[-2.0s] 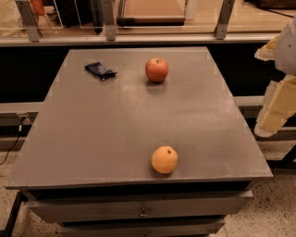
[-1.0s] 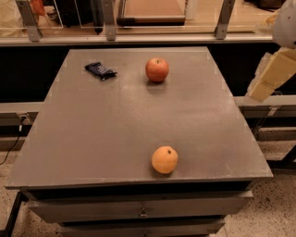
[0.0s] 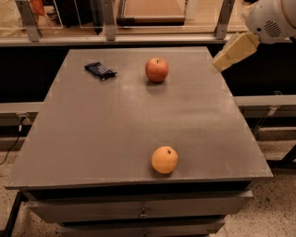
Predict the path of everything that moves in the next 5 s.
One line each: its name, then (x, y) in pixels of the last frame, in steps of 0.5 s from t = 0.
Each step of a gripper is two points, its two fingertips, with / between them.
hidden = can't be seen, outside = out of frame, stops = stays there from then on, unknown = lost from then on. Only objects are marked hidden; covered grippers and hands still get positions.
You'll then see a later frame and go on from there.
robot gripper: (212, 70)/(240, 12) (206, 69)/(237, 14) (191, 68)/(222, 19) (175, 67)/(207, 29) (158, 66)/(191, 40) (148, 70)/(179, 47) (138, 74)/(168, 50) (138, 74)/(165, 52) (139, 74)/(157, 57) (143, 73)/(153, 61) (149, 72)/(160, 59)

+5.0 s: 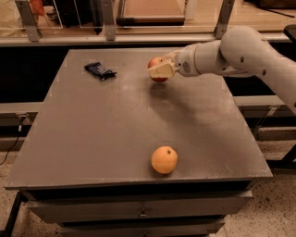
red apple: (160, 69) (176, 69) (199, 72) (199, 73) (202, 77) (206, 88) (208, 100) (210, 119) (209, 126) (205, 137) (202, 149)
robot gripper: (149, 72)/(160, 59) (166, 71)/(176, 57) (190, 75)/(201, 58) (189, 76)/(200, 59) (193, 81)/(203, 62) (197, 93)/(207, 72) (199, 107)/(208, 83) (201, 128)/(207, 101) (200, 136)/(206, 107) (197, 149)/(202, 117) (195, 162)/(197, 128)

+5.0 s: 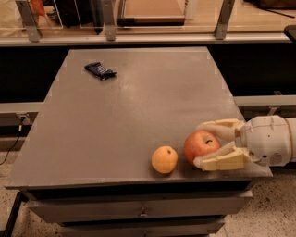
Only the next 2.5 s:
robot gripper: (195, 162)/(197, 128) (193, 161)/(196, 127) (192, 160)/(195, 126) (200, 167)/(203, 119) (208, 175)/(211, 113) (213, 180)/(216, 109)

